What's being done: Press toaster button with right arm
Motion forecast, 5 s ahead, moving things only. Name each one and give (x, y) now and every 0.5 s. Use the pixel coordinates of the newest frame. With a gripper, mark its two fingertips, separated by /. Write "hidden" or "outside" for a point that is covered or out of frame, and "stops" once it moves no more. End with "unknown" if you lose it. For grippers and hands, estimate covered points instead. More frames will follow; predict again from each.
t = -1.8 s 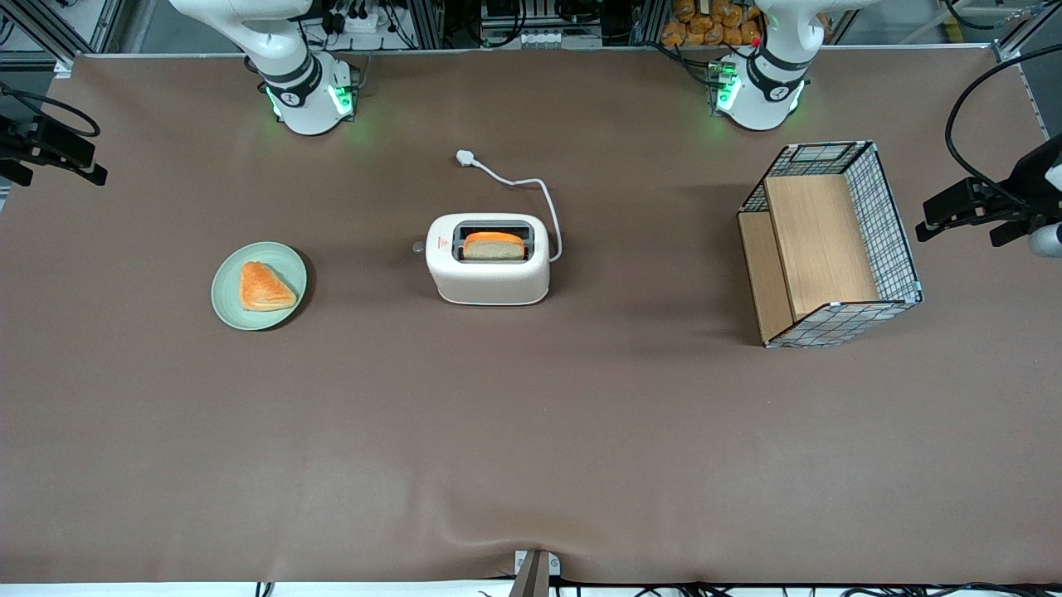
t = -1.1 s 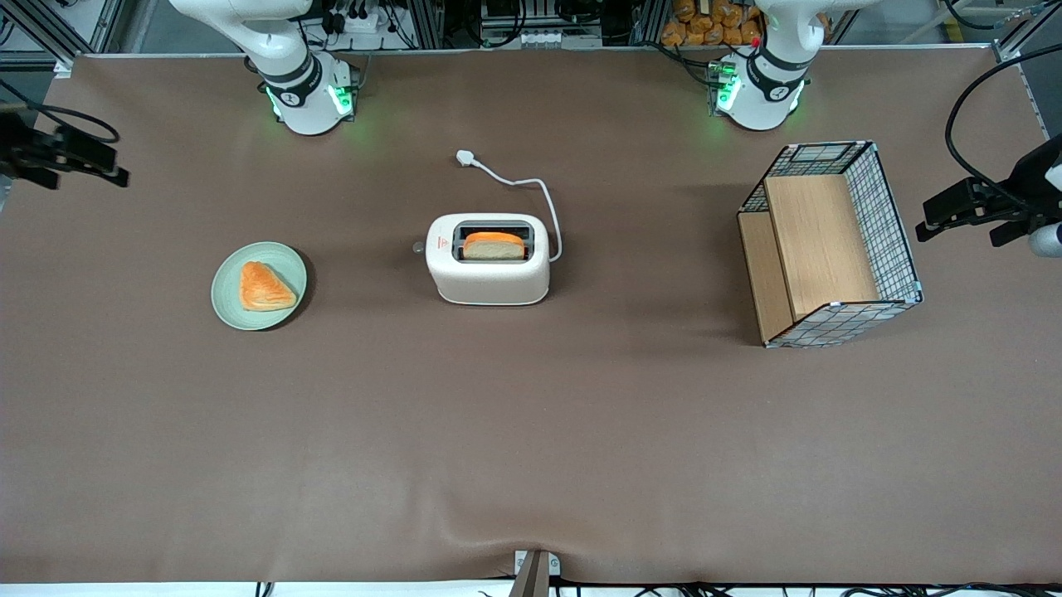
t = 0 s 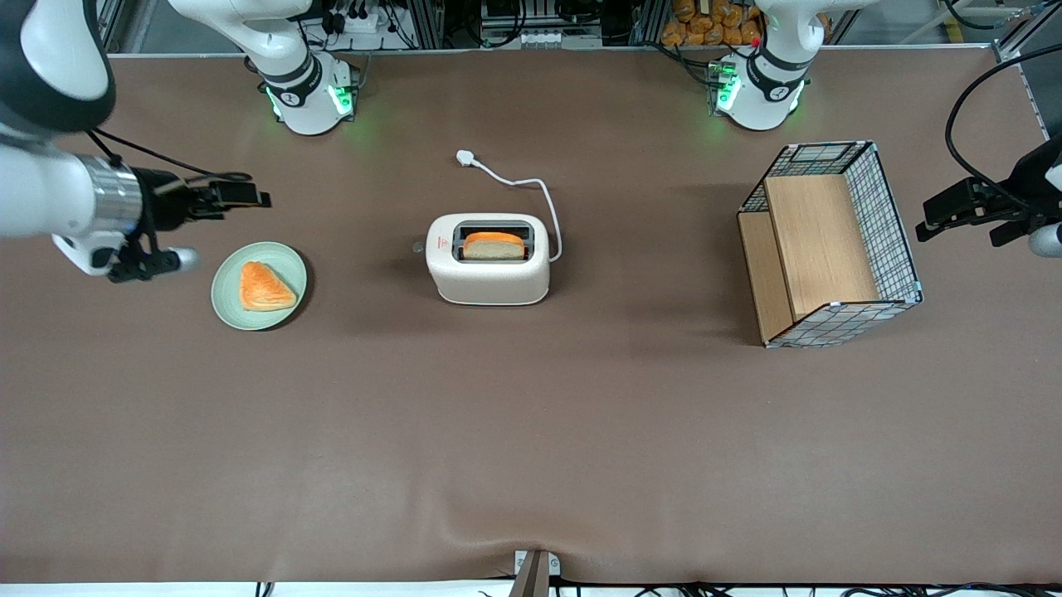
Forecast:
gripper: (225, 212)/(269, 200) (280, 223)/(317, 214) (339, 223)/(368, 215) (384, 230)/(386, 230) (398, 238)/(399, 238) (407, 243)/(407, 243) (409, 245)/(410, 245) (412, 248)/(412, 248) (413, 251)/(413, 250) (416, 246)/(416, 246) (421, 242)/(421, 242)

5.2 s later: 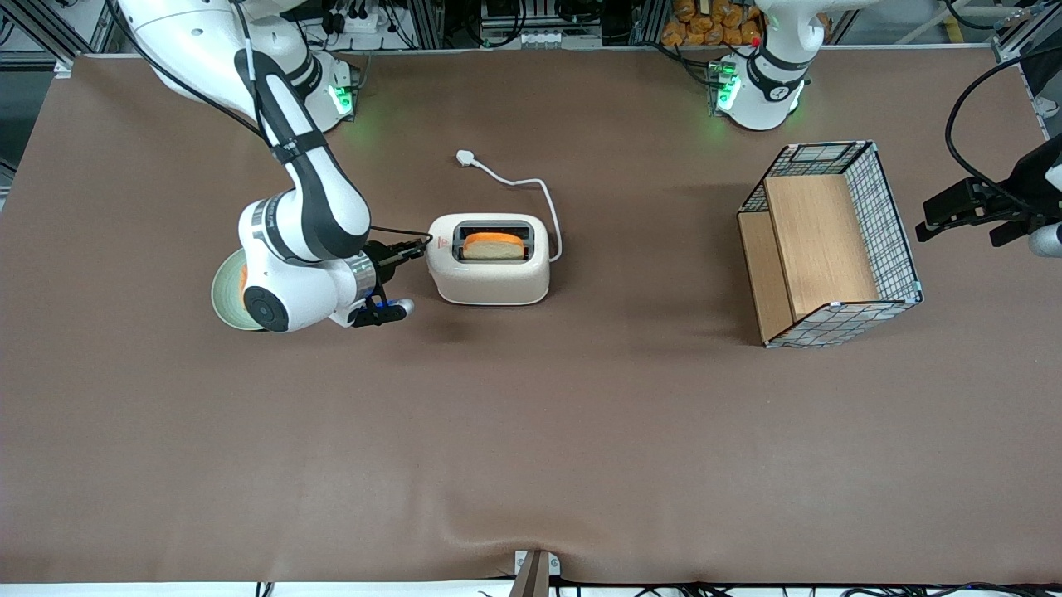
gripper: (421, 243)/(421, 243) (421, 245)/(421, 245) (420, 249)/(421, 249) (422, 252)/(422, 252) (422, 255)/(422, 255) (422, 256)/(422, 256) (423, 256)/(424, 256) (423, 256)/(423, 256) (422, 257)/(423, 257) (424, 256)/(424, 256) (416, 264)/(419, 264)

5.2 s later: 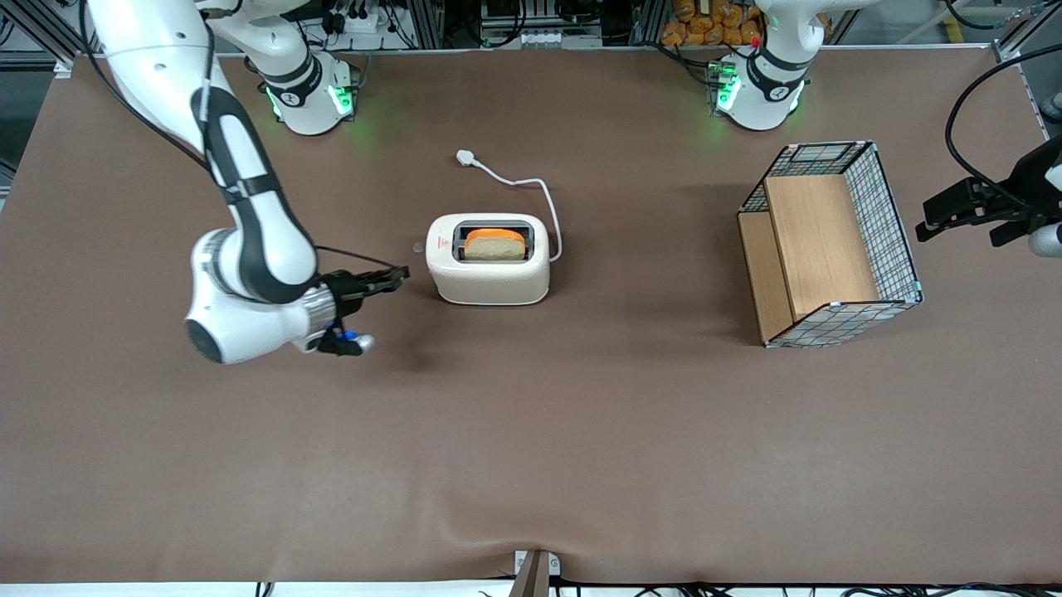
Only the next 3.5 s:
gripper: (399, 272)/(407, 271) (335, 300)/(368, 296) (248, 335)/(294, 324) (108, 299)/(167, 287) (64, 223)/(126, 217) (49, 189)/(110, 191) stops

